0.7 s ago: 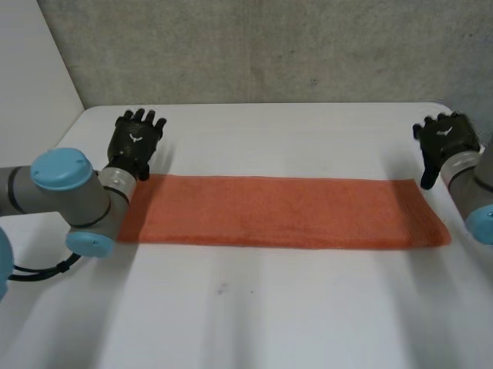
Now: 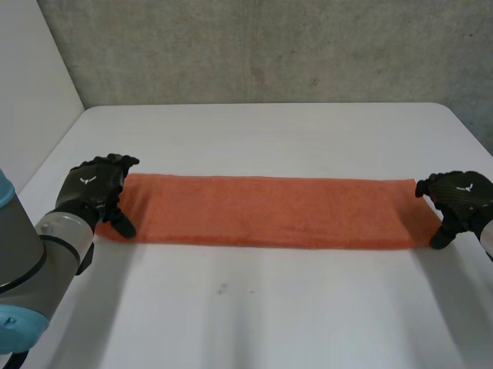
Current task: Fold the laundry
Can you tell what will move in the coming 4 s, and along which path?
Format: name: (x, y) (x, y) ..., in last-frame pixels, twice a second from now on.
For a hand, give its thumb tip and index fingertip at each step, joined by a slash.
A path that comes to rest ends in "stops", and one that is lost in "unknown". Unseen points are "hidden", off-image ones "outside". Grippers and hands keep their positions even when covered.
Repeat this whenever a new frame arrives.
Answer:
orange towel: (275, 212) (293, 214) (310, 216) (307, 219) (293, 222) (293, 222) (290, 223) (270, 225) (250, 226)
left robot hand: (132, 234)/(138, 161) (131, 235)/(136, 162) (130, 236)/(135, 162) (129, 236)/(134, 162) (137, 232)/(143, 158) (179, 222)/(193, 147) (220, 236)/(239, 169) (193, 234)/(210, 158) (181, 208)/(194, 133)
right robot hand: (434, 245)/(418, 194) outside outside outside (262, 221)/(235, 179) (323, 216)/(299, 153) (364, 247)/(350, 212) (310, 201)/(286, 150) (261, 206)/(233, 133)

